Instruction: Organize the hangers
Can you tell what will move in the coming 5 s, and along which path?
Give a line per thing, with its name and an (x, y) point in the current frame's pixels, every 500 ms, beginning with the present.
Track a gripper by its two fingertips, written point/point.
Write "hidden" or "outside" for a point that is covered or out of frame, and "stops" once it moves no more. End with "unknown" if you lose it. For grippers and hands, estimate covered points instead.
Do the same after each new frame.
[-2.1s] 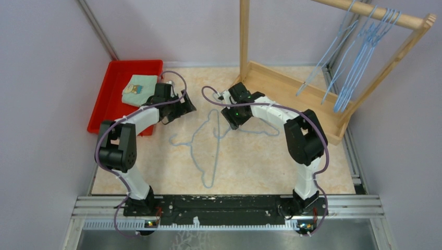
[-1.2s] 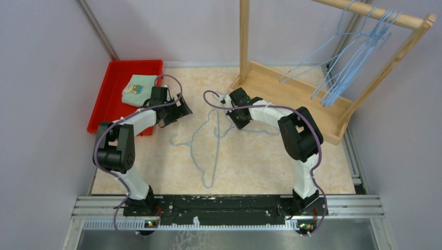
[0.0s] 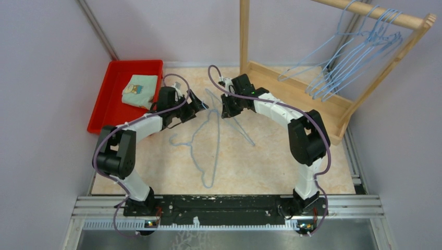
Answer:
light blue wire hanger: (229, 115) (231, 115) (232, 115) (239, 109) (258, 75) (267, 41) (272, 33) (291, 29) (297, 32) (305, 37) (308, 40)
robot's left gripper: (197, 115)/(208, 107) (201, 115)/(213, 107) (201, 116)/(213, 108) (197, 121)/(210, 114) (194, 120)/(208, 114) (193, 119)/(207, 113) (192, 120)/(206, 114) (190, 121)/(204, 115) stops
robot's right gripper: (223, 117)/(223, 117) (220, 118)/(228, 115) (223, 122)/(225, 121) (229, 113)/(229, 113) (250, 85)/(250, 85) (248, 45)/(248, 45) (259, 14)/(260, 14) (277, 8)/(278, 9) (283, 10)/(284, 10) (295, 13)/(296, 15) (293, 14)/(298, 26)

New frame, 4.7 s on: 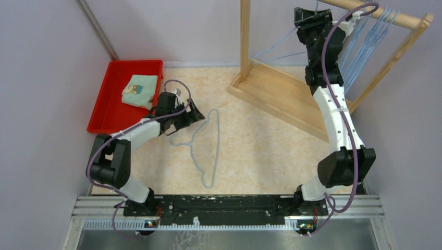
light blue wire hanger: (305, 40) (310, 40) (315, 40) (318, 42) (317, 45) stops
robot's left gripper: (190, 124)/(204, 117) (190, 125)/(204, 118) (191, 125)/(205, 118) (193, 124)/(206, 117) (195, 121)/(208, 115) (196, 117)/(209, 111) (190, 120)/(203, 112) (168, 118)/(180, 108) (160, 110)/(173, 99) stops
robot's right gripper: (297, 9)/(300, 17) (289, 24)/(295, 36) (282, 51)/(295, 60) (292, 59)/(312, 64) (307, 65)/(329, 69) (315, 63)/(340, 67) (238, 80)/(253, 70) (207, 129)/(215, 120) (198, 160)/(204, 152) (193, 164)/(199, 157) (190, 164)/(197, 157)

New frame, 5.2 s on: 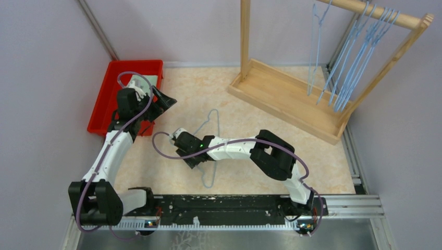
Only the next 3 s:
light blue wire hanger: (204, 147) (211, 144) (226, 117) (239, 50) (256, 34) (274, 28) (277, 30)
robot's right gripper: (191, 163)/(197, 157) (204, 160)/(204, 160) (222, 135)/(223, 135) (229, 77)/(230, 77) (249, 33)/(250, 33) (267, 21)/(268, 21) (263, 30)/(275, 38)

